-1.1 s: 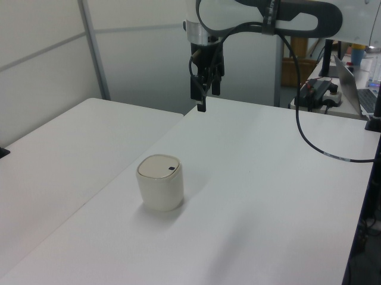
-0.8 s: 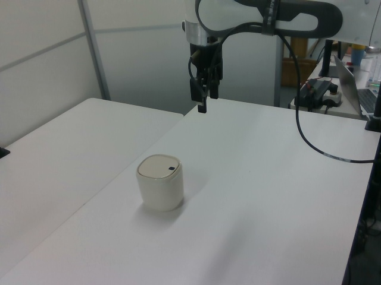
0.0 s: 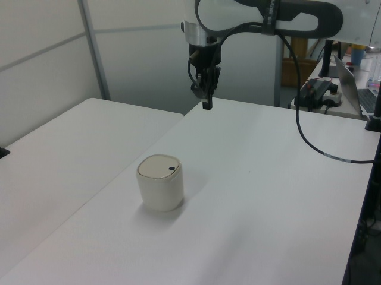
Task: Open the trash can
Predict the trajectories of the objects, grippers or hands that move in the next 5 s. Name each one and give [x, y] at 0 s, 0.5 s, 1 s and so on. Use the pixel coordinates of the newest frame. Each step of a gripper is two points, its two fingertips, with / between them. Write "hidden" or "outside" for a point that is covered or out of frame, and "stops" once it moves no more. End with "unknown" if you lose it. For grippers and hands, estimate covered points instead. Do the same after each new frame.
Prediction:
black robot gripper: [207, 109]/[209, 106] [195, 122]/[197, 119] [181, 143]/[184, 141] [173, 165]/[175, 162] [169, 170]/[171, 168] [172, 155]/[174, 153] [182, 138]/[184, 136] [196, 130]/[205, 120] [208, 118]/[222, 102] [218, 106]/[231, 91] [220, 103]/[233, 88]

